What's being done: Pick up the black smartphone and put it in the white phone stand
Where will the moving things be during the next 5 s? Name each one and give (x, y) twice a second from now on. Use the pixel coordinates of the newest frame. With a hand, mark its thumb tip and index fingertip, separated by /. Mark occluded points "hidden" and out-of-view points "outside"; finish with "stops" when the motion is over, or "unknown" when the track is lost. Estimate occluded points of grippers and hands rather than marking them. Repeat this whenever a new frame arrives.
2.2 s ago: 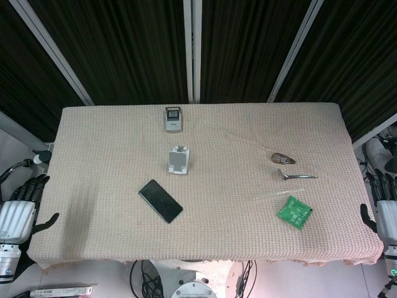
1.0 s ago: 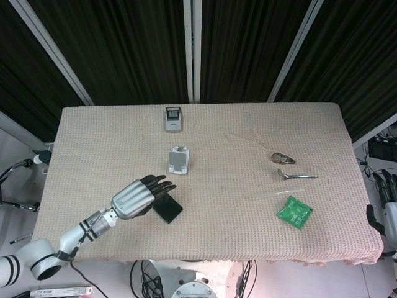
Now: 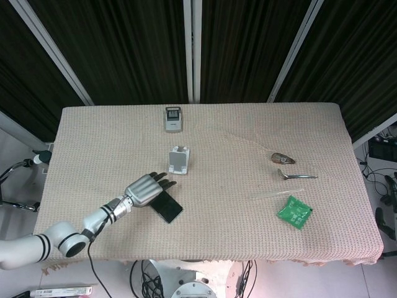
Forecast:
black smartphone: (161, 201) (158, 206) (153, 211) (152, 212) (152, 212) (152, 212) (152, 212) (151, 212) (150, 212) (146, 209) (142, 206)
left robot hand: (152, 196)/(176, 183) (145, 202)/(170, 183) (134, 212)/(162, 184) (137, 223)/(151, 186) (143, 225)/(150, 190) (149, 223)/(152, 194) (148, 224)/(151, 197) (148, 225)/(149, 200) (141, 223)/(150, 199) (136, 220)/(148, 196) (130, 217)/(146, 193)
right robot hand: (378, 208)/(385, 176) (377, 207)/(383, 175) (373, 207)/(378, 174) (368, 206)/(372, 174) (368, 206)/(373, 173) (370, 205)/(375, 173) (368, 206)/(373, 173) stops

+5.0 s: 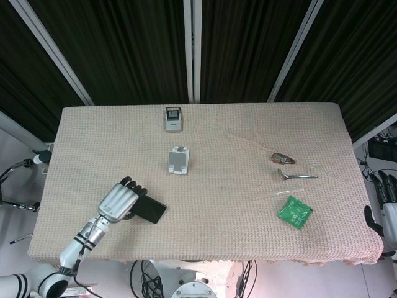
black smartphone: (142, 206) (139, 192) (144, 171) (151, 156) (166, 162) (171, 158) (171, 157) (171, 157) (172, 157) stops
left robot hand: (130, 217)/(146, 193) (126, 205)/(143, 181) (132, 181)/(154, 164) (142, 163)/(164, 158) (158, 167)/(182, 169) (162, 164)/(186, 167) (162, 163)/(185, 166) (162, 163)/(185, 166) (164, 163)/(186, 167) (164, 163)/(187, 166) (165, 164)/(191, 160)
right robot hand: (367, 207)/(370, 174) (368, 207)/(372, 174) (372, 208)/(377, 175) (381, 210)/(389, 178) (389, 214)/(396, 183) (393, 217)/(396, 185) stops

